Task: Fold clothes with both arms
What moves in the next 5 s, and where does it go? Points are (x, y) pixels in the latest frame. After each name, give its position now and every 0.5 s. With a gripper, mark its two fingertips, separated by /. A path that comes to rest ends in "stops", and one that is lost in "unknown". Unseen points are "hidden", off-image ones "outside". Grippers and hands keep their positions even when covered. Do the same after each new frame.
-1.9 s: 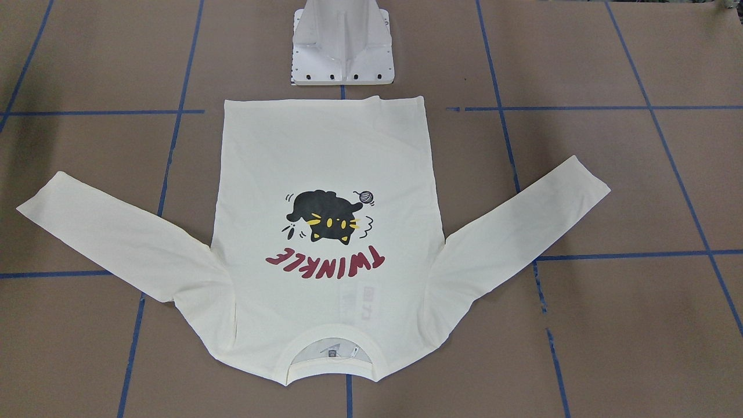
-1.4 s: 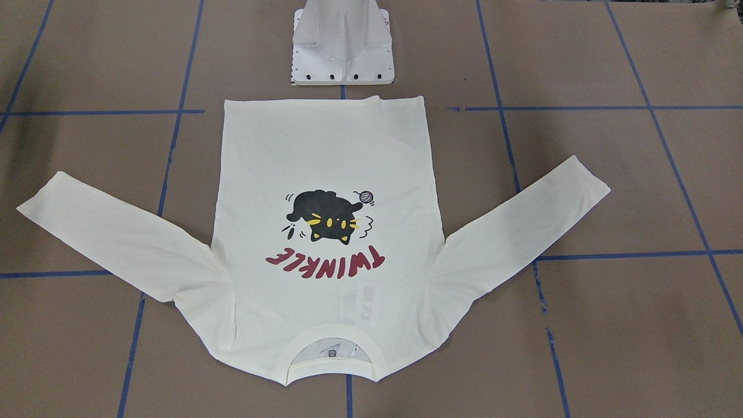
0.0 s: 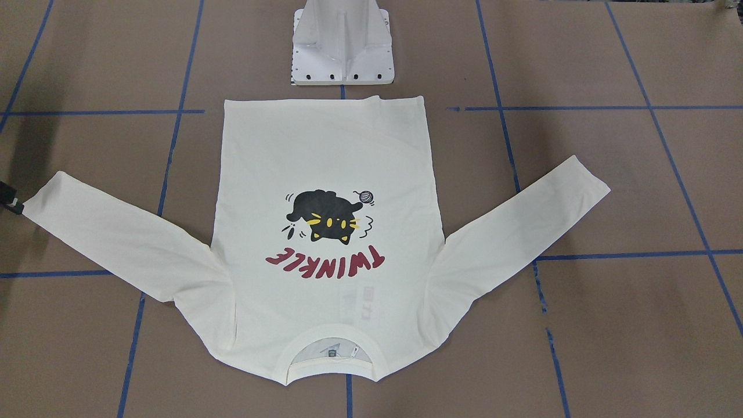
cream long-sleeve shirt with cat print: (326, 240) (326, 240) (326, 240) (330, 241) (338, 241) (347, 241) (351, 241) stops
robot's left gripper: outside outside outside outside outside outside outside outside/(736, 173) (699, 187)/(666, 180) (624, 182)/(594, 180) (615, 185)/(592, 184)
robot's right gripper: (18, 211)/outside (39, 208)/(7, 210) (29, 205)/(21, 206) (37, 205)/(37, 205) (125, 217)/(125, 217) (295, 230)/(295, 230) (428, 251)/(428, 251) (476, 231)/(461, 230) (486, 217)/(443, 217) (373, 229)/(339, 225) (316, 224)/(285, 220)

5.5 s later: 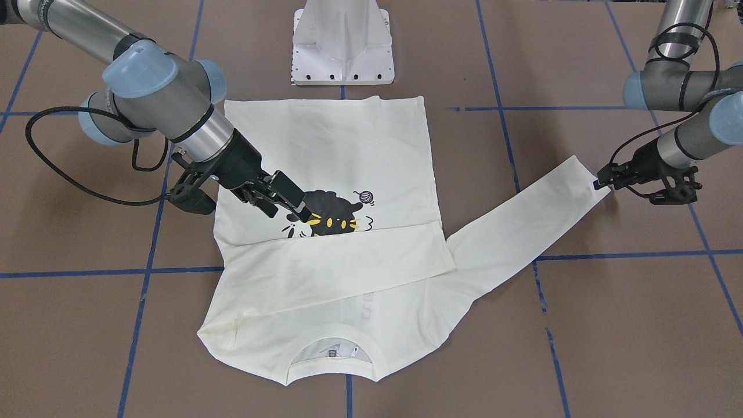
cream long-sleeve shirt with cat print: (353, 240) (349, 241) (346, 241) (343, 242) (333, 242) stops
robot's left gripper: (613, 187)/(594, 187) (608, 188)/(597, 188) (579, 180)/(579, 180) (466, 184)/(466, 184) (311, 230)/(310, 230) (237, 242)/(236, 242) (250, 227)/(226, 227) (343, 158)/(307, 152) (397, 131)/(365, 125) (410, 134)/(378, 131) (411, 134)/(379, 132)
robot's right gripper: (307, 219)/(277, 215) (293, 212)/(264, 209) (272, 209)/(244, 206) (163, 220)/(136, 217) (116, 220)/(88, 218) (99, 217)/(71, 215) (105, 213)/(76, 212) (186, 172)/(159, 170) (256, 128)/(227, 125) (253, 105)/(229, 99) (240, 107)/(218, 101)

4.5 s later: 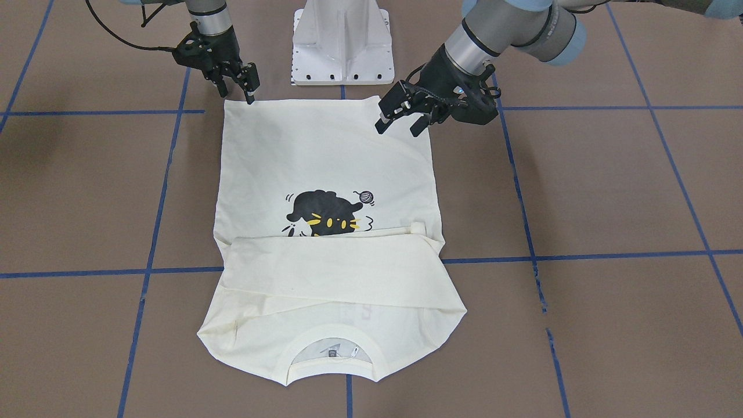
cream long-sleeve shirt with cat print: (330, 242) (330, 242) (330, 242) (330, 242) (330, 242) (330, 242) (330, 242) (330, 242) (330, 242) (329, 233) (329, 216)
robot's left gripper: (411, 135)/(379, 131) (410, 134)/(379, 132) (411, 135)/(381, 134) (408, 107)/(382, 114) (422, 83)/(402, 92) (427, 91)/(411, 99) (427, 94)/(413, 101) (425, 96)/(414, 102) (420, 100)/(419, 100) (414, 81)/(414, 81) (413, 58)/(412, 58)
robot's right gripper: (252, 105)/(227, 99) (239, 107)/(218, 101) (230, 105)/(229, 105) (233, 100)/(233, 100) (234, 99)/(234, 99) (234, 99)/(234, 99) (234, 100)/(234, 100) (234, 100)/(233, 100) (233, 101)/(233, 101) (235, 87)/(234, 87) (227, 64)/(227, 64)

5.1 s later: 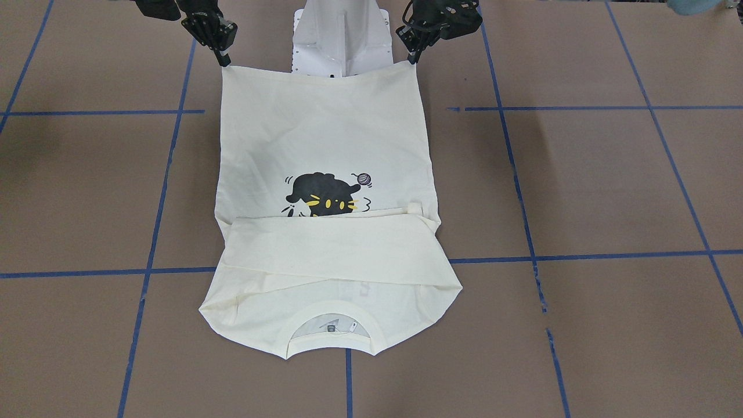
cream long-sleeve shirt with cat print: (329, 212) (330, 234) (332, 255) (331, 262) (330, 266) (329, 268) (329, 268) (329, 268) (329, 268) (325, 263) (320, 256)
robot's left gripper: (412, 63)/(412, 63) (423, 135)/(423, 135) (446, 217)/(446, 217) (456, 258)/(455, 258) (457, 287)/(457, 287) (456, 293)/(455, 293) (463, 284)/(449, 289) (466, 253)/(451, 257) (466, 251)/(452, 255) stops
robot's right gripper: (228, 68)/(227, 68) (237, 142)/(237, 142) (216, 229)/(215, 228) (208, 280)/(207, 280) (198, 300)/(198, 300) (192, 304)/(191, 304) (213, 287)/(192, 282) (225, 209)/(201, 199) (226, 203)/(207, 191) (224, 207)/(211, 199) (214, 209)/(214, 208)

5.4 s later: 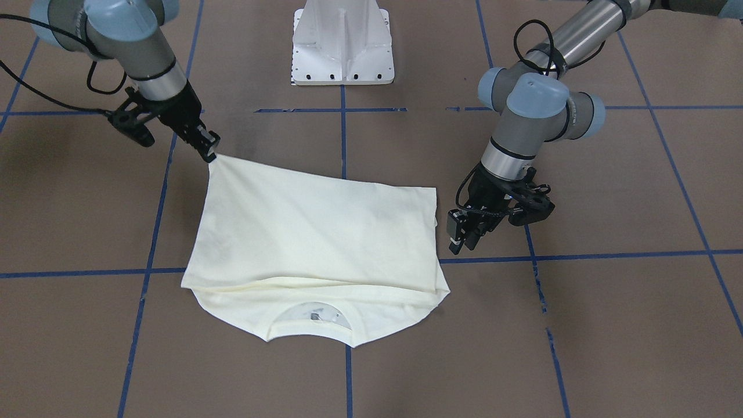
cream long-sleeve shirt with cat print: (316, 251) (296, 205) (275, 160) (266, 138) (269, 140) (273, 142) (290, 162) (318, 199) (326, 214) stops
robot's left gripper: (468, 248)/(453, 252) (455, 238)/(441, 241) (420, 200)/(405, 203) (386, 157)/(370, 163) (381, 146)/(366, 152) (384, 153)/(378, 156) (400, 174)/(399, 174) (405, 259)/(405, 259) (394, 271)/(385, 276) (401, 251)/(390, 257) (402, 250)/(391, 256)
robot's right gripper: (213, 162)/(212, 161) (228, 47)/(227, 46) (240, 18)/(226, 15) (232, 72)/(200, 59) (234, 104)/(202, 90) (240, 114)/(208, 101) (251, 126)/(219, 114) (263, 138)/(232, 127) (281, 148)/(251, 135) (295, 146)/(268, 131) (293, 139)/(268, 123)

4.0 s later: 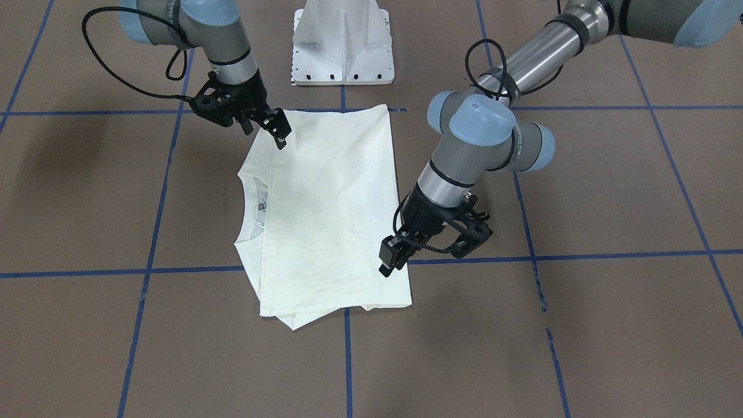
robot's left gripper: (394, 271)/(385, 276) (401, 251)/(390, 257) (402, 250)/(391, 256) (402, 250)/(391, 256) (402, 250)/(391, 256) (398, 244)/(388, 250) (384, 170)/(372, 176) (378, 121)/(365, 128) (382, 108)/(369, 116) (383, 101)/(370, 109) (375, 105)/(375, 105)
robot's right gripper: (281, 148)/(250, 135) (295, 146)/(268, 131) (293, 139)/(268, 123) (290, 135)/(269, 121) (283, 132)/(275, 126) (280, 126)/(279, 126) (271, 120)/(270, 120) stops

